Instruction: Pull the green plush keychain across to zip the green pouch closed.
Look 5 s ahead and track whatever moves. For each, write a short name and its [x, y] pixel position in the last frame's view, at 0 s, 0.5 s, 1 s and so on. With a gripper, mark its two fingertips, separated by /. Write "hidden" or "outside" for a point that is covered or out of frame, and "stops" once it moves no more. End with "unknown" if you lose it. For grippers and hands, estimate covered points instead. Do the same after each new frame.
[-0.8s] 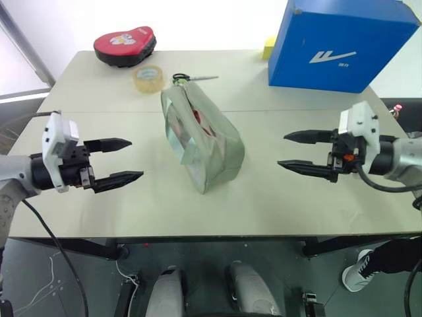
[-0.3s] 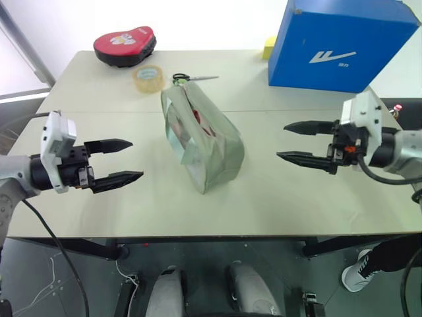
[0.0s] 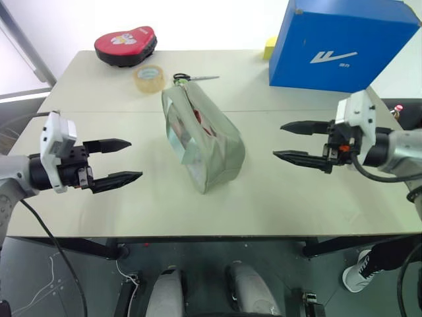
green pouch: [202, 137] [202, 137] [200, 131] [198, 124] [207, 134] [214, 149] stops
green plush keychain: [180, 87] [180, 87] [164, 85] [148, 83] [138, 116] [147, 143] [148, 149] [148, 149] [148, 149] [147, 149] [152, 130]
left gripper: [132, 144]/[142, 173] [129, 141]/[139, 171] [127, 130]/[137, 161] [126, 119]/[135, 152] [125, 114]/[134, 147] [127, 117]/[137, 150] [133, 126]/[142, 159] [140, 134]/[147, 164] [142, 132]/[147, 154] [144, 134]/[146, 146] [148, 119]/[149, 125]
right gripper: [280, 128]/[272, 153] [264, 93]/[255, 118] [241, 94]/[232, 114] [217, 94]/[209, 110] [214, 114]/[208, 130] [214, 131]/[217, 159] [229, 121]/[233, 159] [247, 124]/[248, 158] [256, 130]/[254, 149] [263, 135]/[259, 142] [261, 132]/[257, 140]

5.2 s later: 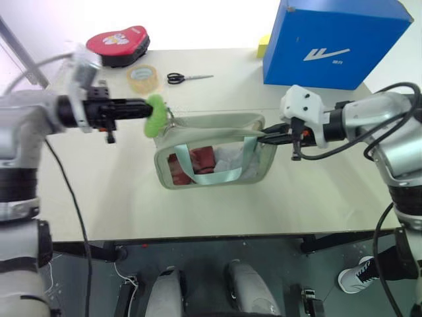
green plush keychain: [156, 116] [195, 129] [190, 124] [188, 123] [189, 125] [190, 120] [190, 116] [256, 107] [301, 154] [289, 158] [282, 161]
left gripper: [152, 105]/[152, 111] [191, 102]/[198, 122] [168, 117]/[173, 144] [158, 141]/[162, 168] [165, 146]/[170, 153] [166, 140]/[171, 147] [166, 140]/[171, 148] [164, 142]/[169, 150] [160, 145]/[165, 153] [156, 137]/[162, 154] [151, 127]/[159, 156]
right gripper: [260, 131]/[256, 139] [259, 130]/[255, 138] [259, 130]/[255, 138] [259, 130]/[255, 138] [252, 123]/[249, 138] [217, 86]/[218, 132] [194, 112]/[189, 125] [266, 103]/[260, 114] [305, 151]/[301, 157] [298, 140]/[290, 155] [297, 123]/[286, 150]

